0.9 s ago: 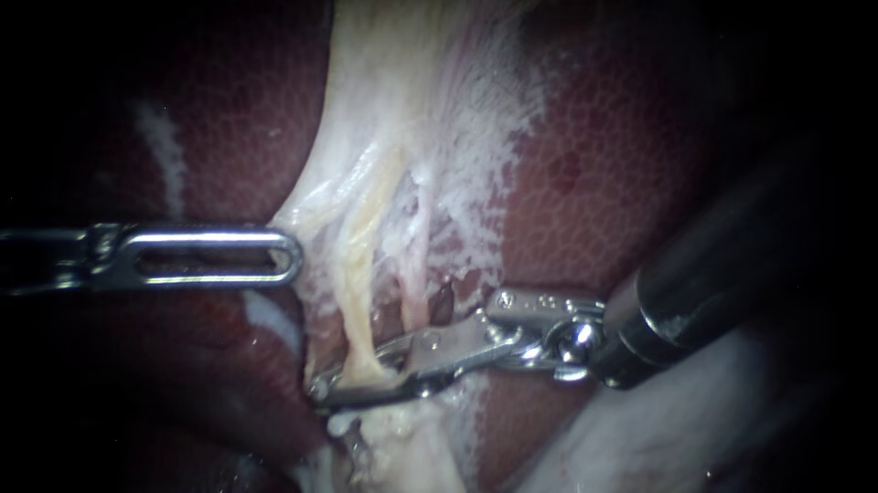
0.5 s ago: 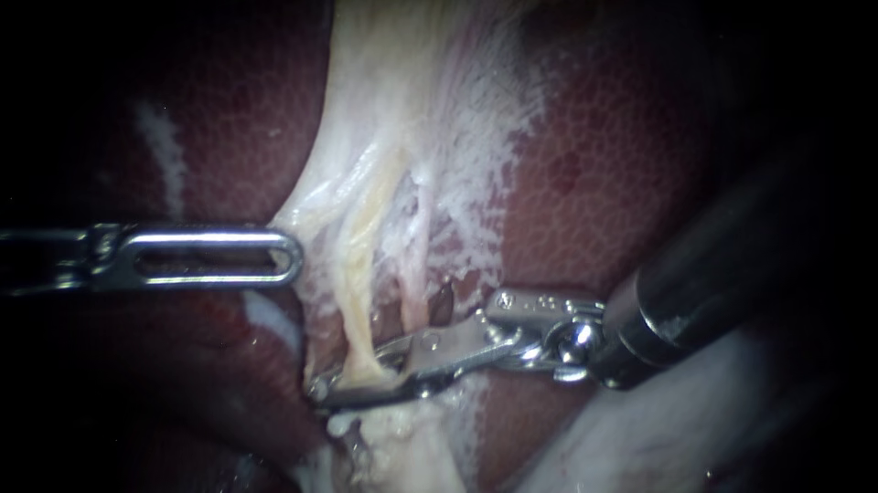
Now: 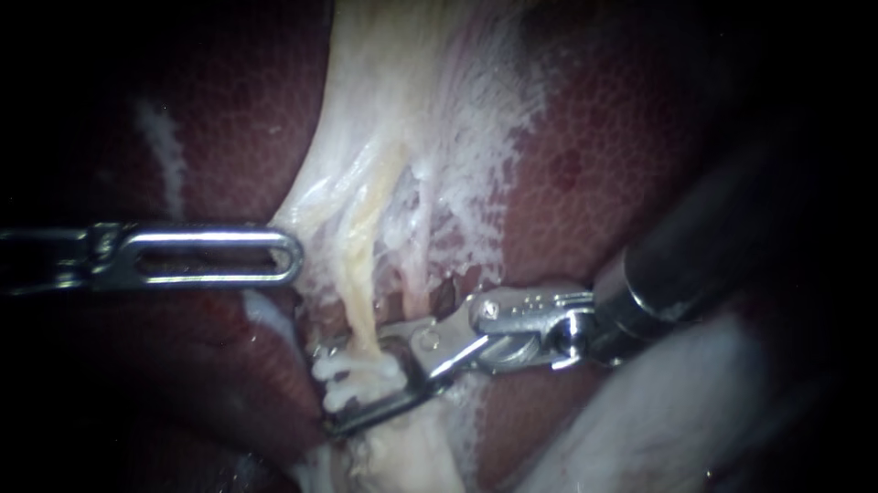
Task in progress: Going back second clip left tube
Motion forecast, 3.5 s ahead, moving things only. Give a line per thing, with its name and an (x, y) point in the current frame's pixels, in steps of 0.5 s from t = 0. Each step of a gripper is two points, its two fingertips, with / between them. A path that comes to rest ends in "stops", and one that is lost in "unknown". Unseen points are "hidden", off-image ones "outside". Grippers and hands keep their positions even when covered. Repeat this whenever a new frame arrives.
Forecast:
white surgical clip: (357, 366) (361, 367) (365, 369) (370, 369) (374, 369) (383, 368) (394, 368) (397, 367)
white surgical clip: (351, 393) (355, 395) (360, 396) (364, 397) (367, 396) (373, 395) (382, 392) (384, 392)
pale gallbladder with ducts: (381, 156) (382, 157) (382, 158) (384, 159) (386, 160) (392, 161) (402, 162) (406, 163)
left gripper: (302, 256)/(298, 252) (302, 257)/(298, 253) (302, 257)/(298, 253) (305, 259)/(300, 254) (311, 261)/(306, 257) (334, 265)/(328, 261) (367, 269)/(362, 265) (377, 271)/(372, 267)
right gripper: (322, 355)/(329, 430) (382, 323)/(395, 405) (442, 290)/(460, 381) (488, 263)/(508, 358) (515, 243)/(531, 339) (531, 231)/(545, 328) stops

